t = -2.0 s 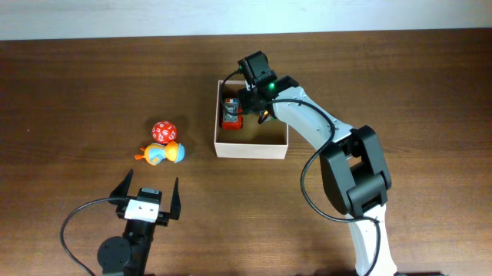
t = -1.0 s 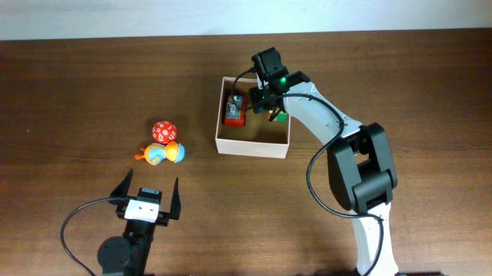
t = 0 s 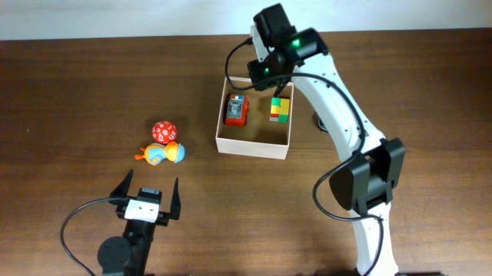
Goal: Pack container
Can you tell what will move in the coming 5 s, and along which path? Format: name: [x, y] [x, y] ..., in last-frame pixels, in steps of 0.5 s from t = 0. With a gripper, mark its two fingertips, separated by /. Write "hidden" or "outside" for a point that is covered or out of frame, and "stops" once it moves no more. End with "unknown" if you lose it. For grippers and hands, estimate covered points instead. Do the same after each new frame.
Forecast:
small black round cap: [327, 122] [327, 122] [327, 122] [327, 122] [327, 122] [327, 122] [323, 112] [305, 94] [285, 87] hidden hidden
robot's right gripper: [259, 80]/[264, 78] [316, 87]/[320, 87] [318, 106]/[347, 109] [313, 118]/[338, 120] [316, 123]/[333, 125] [318, 122]/[333, 124] [315, 112]/[330, 113] [296, 92]/[309, 92] [257, 93]/[267, 89] [243, 97]/[255, 91] [249, 107]/[261, 101]

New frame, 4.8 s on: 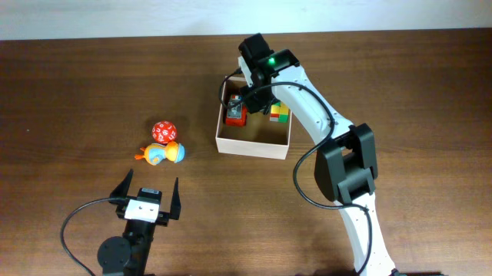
robot's right gripper: [249, 106]/[261, 101] [247, 107]/[264, 100] [249, 112]/[268, 104] [243, 109]/[262, 101] [227, 130]/[245, 118] [226, 142]/[242, 127] [226, 144]/[240, 128] [239, 98]/[264, 83] [347, 56]/[384, 64] [384, 54]/[420, 70] [384, 54]/[420, 70]

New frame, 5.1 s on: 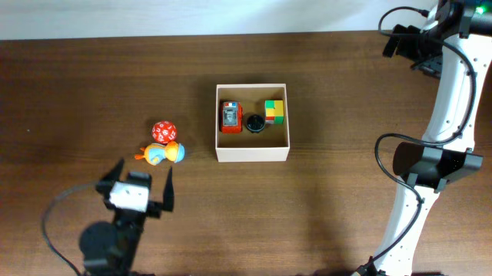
orange and blue toy duck: [161, 153] [161, 153] [161, 153] [161, 153] [161, 153] [161, 153] [162, 153] [187, 144] [212, 134] [229, 130] [233, 131]
red many-sided die: [164, 132] [164, 132] [164, 132] [164, 132] [163, 132] [163, 128] [164, 122] hidden hidden hidden hidden
robot's left gripper: [125, 158]/[169, 166] [151, 133]/[188, 147] [144, 143]/[176, 138] [137, 154]/[170, 148] [131, 157]/[164, 150] [146, 150]/[152, 149] [158, 152]/[158, 152] [157, 135]/[158, 134] [209, 106]/[210, 106] [233, 122]/[234, 122] [231, 121]/[232, 121]

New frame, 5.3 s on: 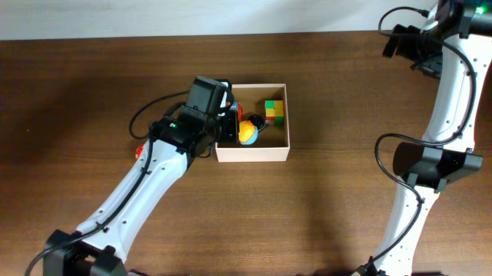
orange and blue toy duck: [234, 132] [249, 136] [253, 138] stops
red many-sided die: [148, 153] hidden hidden [159, 175] [150, 181] [151, 182] [155, 180] [167, 160] [182, 134] [229, 110] [253, 114]
robot's left gripper: [231, 121]/[232, 121] [224, 124]/[241, 124] [216, 120]/[234, 119] [156, 142]/[182, 138] [138, 167]/[171, 163] [134, 185]/[169, 178] [135, 185]/[169, 177] [149, 174]/[162, 170] [177, 139]/[189, 136] [224, 86]/[231, 92] [251, 115]/[261, 124]

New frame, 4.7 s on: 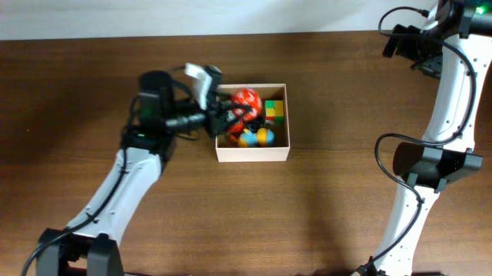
red many-sided die: [246, 104] [255, 118] [256, 119] [256, 121] [259, 121] [258, 121] [258, 121] [258, 121] [258, 121] [263, 123] [268, 124]
robot's left gripper: [243, 102]/[250, 109] [247, 113]/[258, 122] [251, 109]/[261, 119] [255, 117]/[265, 126] [252, 110]/[274, 130] [244, 105]/[263, 120] [227, 92]/[238, 97] [229, 97]/[239, 102] [237, 99]/[247, 104] [250, 104]/[259, 110] [270, 96]/[278, 102]

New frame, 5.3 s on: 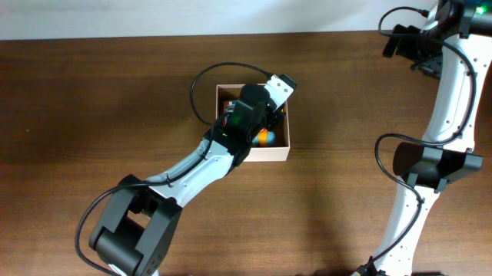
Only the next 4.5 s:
robot's left gripper: [273, 88]/[281, 94] [259, 89]/[266, 94] [241, 95]/[248, 100] [251, 103]/[257, 108] [260, 105]/[267, 112] [255, 110]/[267, 119] [193, 91]/[231, 99] [143, 94]/[185, 95] [142, 97]/[184, 98] [105, 108]/[151, 103]

